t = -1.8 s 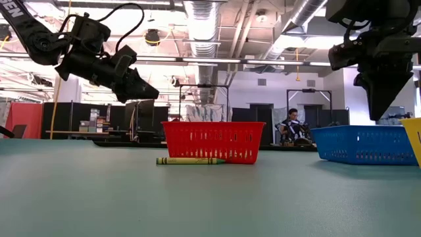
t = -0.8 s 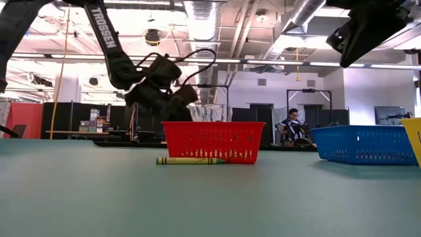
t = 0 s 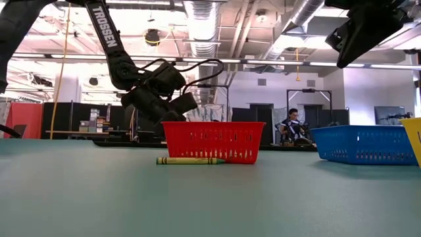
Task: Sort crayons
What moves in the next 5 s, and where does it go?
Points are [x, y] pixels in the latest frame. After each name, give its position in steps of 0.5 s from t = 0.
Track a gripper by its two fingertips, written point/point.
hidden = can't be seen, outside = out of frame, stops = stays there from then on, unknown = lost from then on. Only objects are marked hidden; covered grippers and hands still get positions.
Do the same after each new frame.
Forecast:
gray crayon with dark tip: hidden [230, 103] [237, 80] [241, 65] [242, 65] [242, 67] [244, 68] hidden hidden hidden hidden
robot's left gripper: [194, 161]/[194, 161] [215, 129]/[215, 129] [233, 71]/[232, 71] [235, 68]/[234, 67] [235, 69]/[234, 68] [236, 71]/[235, 70] [235, 73]/[231, 68] [218, 88]/[213, 78] [225, 93]/[221, 83] [235, 90]/[234, 76] [209, 110]/[202, 97]
robot's right gripper: [345, 62]/[340, 65] [336, 64]/[333, 67] [277, 32]/[275, 34] [267, 45]/[265, 46] [254, 54]/[252, 54] [246, 61]/[246, 61] [248, 63]/[248, 63] [345, 26]/[344, 27] outside outside outside

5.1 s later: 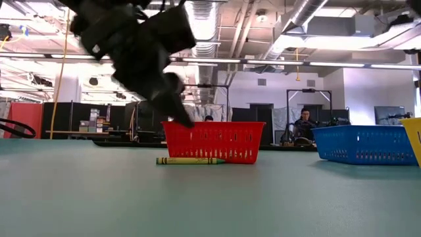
robot's left gripper: [192, 126]/[184, 119] [174, 138]/[166, 141] stops

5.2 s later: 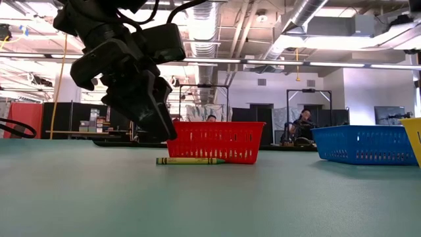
green crayon: [191, 161] [191, 161] [204, 161] [206, 113] [222, 63] [235, 53] [236, 73] [231, 94] hidden hidden hidden
red plastic basket: [213, 142] [213, 142] [222, 142] [225, 142] stops
blue plastic basket: [371, 145] [371, 145] [378, 145] stops
robot's left gripper: [175, 138]/[168, 139] [167, 148]/[164, 150] [167, 182]/[166, 187] [163, 160]/[163, 160] [202, 30]/[201, 30] [224, 58]/[224, 57] [218, 76]/[218, 76] [209, 89]/[209, 89] [213, 121]/[212, 120] [214, 80]/[213, 77] [204, 64]/[204, 60]
robot's right gripper: outside outside outside outside outside/[417, 47] outside [380, 3]/[369, 11] [358, 15]/[349, 22] [306, 41]/[303, 45] [291, 47]/[290, 51] [293, 38]/[292, 41]

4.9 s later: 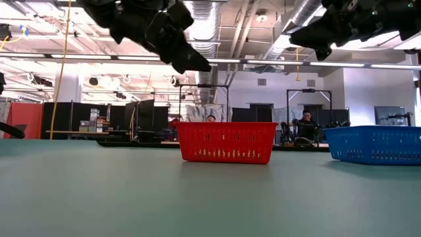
robot's left gripper: [211, 68]/[209, 63] [172, 55]/[172, 51] [140, 56]/[139, 52] [124, 44]/[123, 40] [117, 46]/[116, 42] [115, 74]/[116, 72] stops
robot's right gripper: [291, 36]/[289, 40] [305, 47]/[304, 50] [318, 51]/[317, 54] [326, 60]/[324, 63] [328, 70]/[326, 72] [325, 73]/[324, 75] stops

